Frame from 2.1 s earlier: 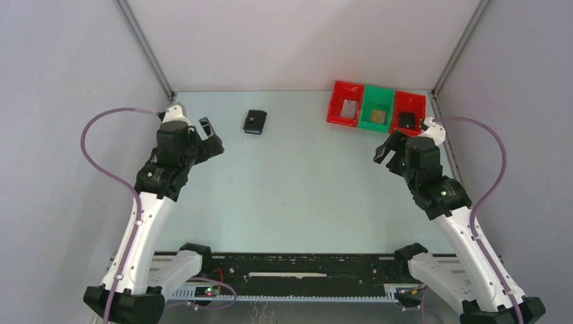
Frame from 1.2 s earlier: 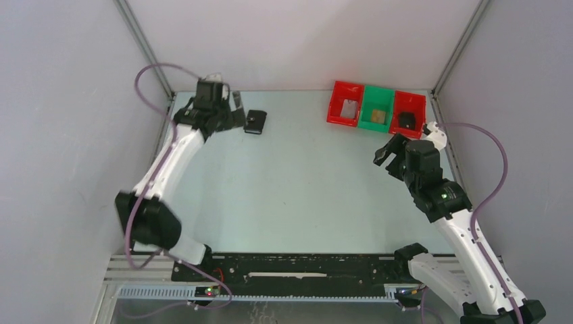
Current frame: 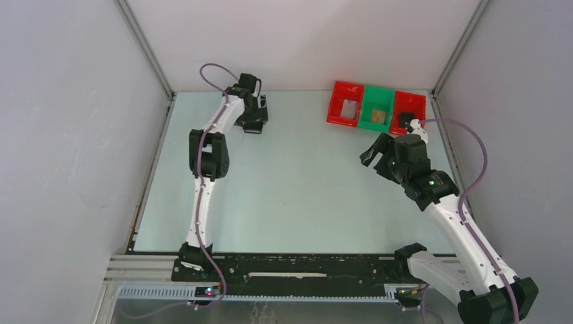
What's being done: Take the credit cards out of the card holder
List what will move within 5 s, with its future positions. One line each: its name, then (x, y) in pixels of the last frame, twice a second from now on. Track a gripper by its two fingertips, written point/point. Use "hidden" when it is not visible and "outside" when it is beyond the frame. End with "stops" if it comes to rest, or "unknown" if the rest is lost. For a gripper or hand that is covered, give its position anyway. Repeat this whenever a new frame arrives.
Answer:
black card holder: (255, 122) (249, 127) (239, 154) (262, 184) (269, 191) stops
robot's left gripper: (244, 125)/(263, 123) (244, 125)/(258, 122) (227, 160)/(240, 154) (255, 194)/(272, 190) (260, 187)/(280, 184) (259, 188)/(270, 185) (259, 186)/(267, 184) (255, 189)/(264, 185) (254, 191)/(265, 188) (240, 198)/(250, 192) (251, 195)/(259, 191)
robot's right gripper: (363, 156)/(383, 167) (360, 155)/(379, 166) (357, 158)/(376, 168) (348, 168)/(367, 177) (333, 171)/(352, 179) (329, 173)/(347, 179) (329, 173)/(347, 179) (328, 173)/(346, 180) (327, 174)/(346, 181) (300, 176)/(316, 178) (275, 188)/(287, 188)

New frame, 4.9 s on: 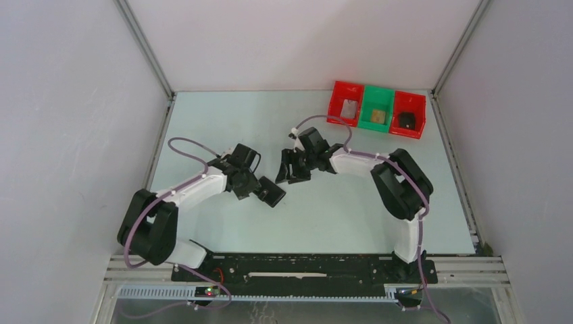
black card holder: (270, 192) (273, 192) (272, 193) (271, 193) (275, 193) (284, 192) (280, 194) (275, 196) stops
robot's left gripper: (249, 194)/(256, 189) (261, 190)/(267, 186) (264, 189)/(275, 186) (265, 191)/(272, 190) (268, 187)/(268, 187) (261, 182)/(261, 182) (274, 177)/(274, 177) (248, 188)/(248, 188) (239, 196)/(254, 192) (245, 178)/(264, 172) (245, 179)/(264, 172)
robot's right gripper: (277, 182)/(288, 182) (280, 193)/(283, 193) (278, 194)/(278, 194) (279, 194)/(279, 194) (279, 193)/(279, 193) (292, 197)/(292, 197) (310, 189)/(324, 194) (307, 193)/(314, 195) (289, 191)/(296, 193) (284, 194)/(292, 197) (272, 194)/(279, 196)

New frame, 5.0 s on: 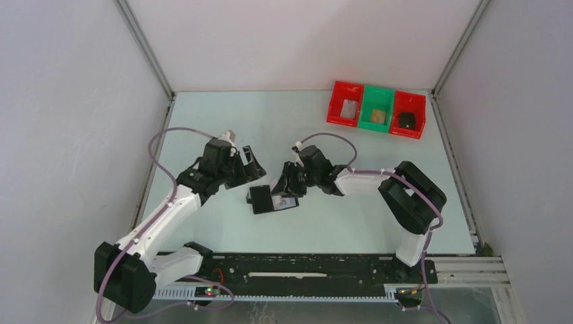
robot's left gripper: (245, 179)/(264, 172) (235, 175)/(254, 166) (243, 167)/(259, 159) (272, 177)/(285, 172) (267, 186)/(276, 180) (268, 192)/(275, 187) (274, 195)/(281, 191) (276, 192)/(286, 188) (276, 196)/(283, 193) stops
robot's right gripper: (272, 194)/(279, 196) (250, 195)/(256, 196) (261, 189)/(269, 190) (298, 190)/(304, 192) (294, 187)/(295, 187) (286, 190)/(286, 190) (292, 193)/(293, 194) (300, 191)/(301, 191) (294, 188)/(294, 188) stops

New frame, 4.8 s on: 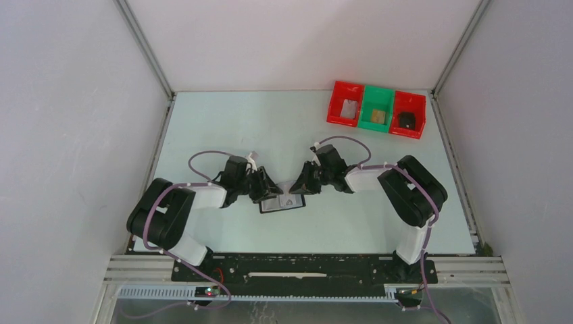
robot's left gripper: (276, 194)/(282, 191) (276, 194)/(282, 191) (276, 194)/(282, 191) (276, 194)/(282, 191) (276, 195)/(282, 191) (277, 195)/(282, 192) (277, 194)/(280, 192) (277, 194)/(277, 194) stops

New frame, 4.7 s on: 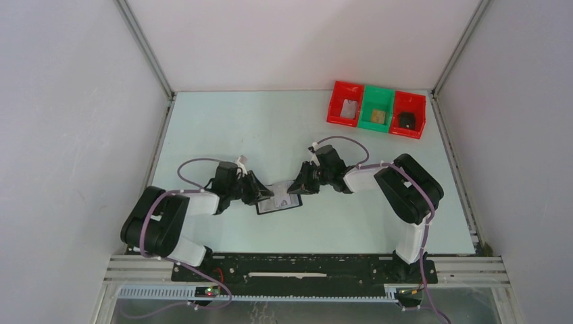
white credit card: (282, 195) (282, 195) (282, 195) (281, 195) (279, 196) (279, 196) (279, 196) (278, 196) (276, 196) (276, 196) (270, 196)

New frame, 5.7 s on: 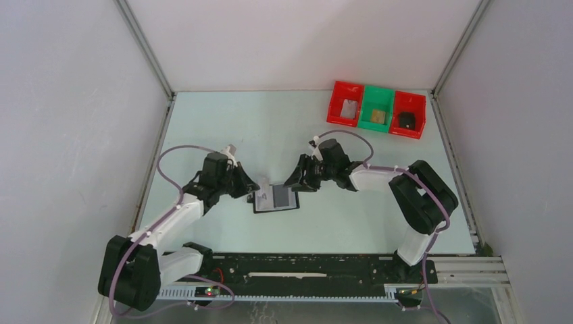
white credit card: (262, 190) (267, 182) (273, 173) (282, 165) (299, 148) (318, 128) (338, 106) (347, 100) (348, 106) stops
robot's left gripper: (258, 187)/(258, 187) (260, 177)/(260, 177) (267, 173)/(267, 173) (266, 173)/(266, 173) (252, 163)/(261, 159) (246, 154)/(257, 151) (251, 154)/(261, 153) (252, 160)/(262, 158) (251, 163)/(261, 162) (248, 164)/(259, 163) (250, 180)/(262, 176)
robot's right gripper: (285, 184)/(292, 188) (283, 176)/(287, 183) (278, 172)/(279, 178) (277, 173)/(277, 173) (294, 157)/(294, 157) (346, 120)/(346, 120) (347, 98)/(347, 98) (349, 101)/(349, 101) (347, 102)/(347, 102) (343, 100)/(350, 103) (344, 110)/(351, 114)

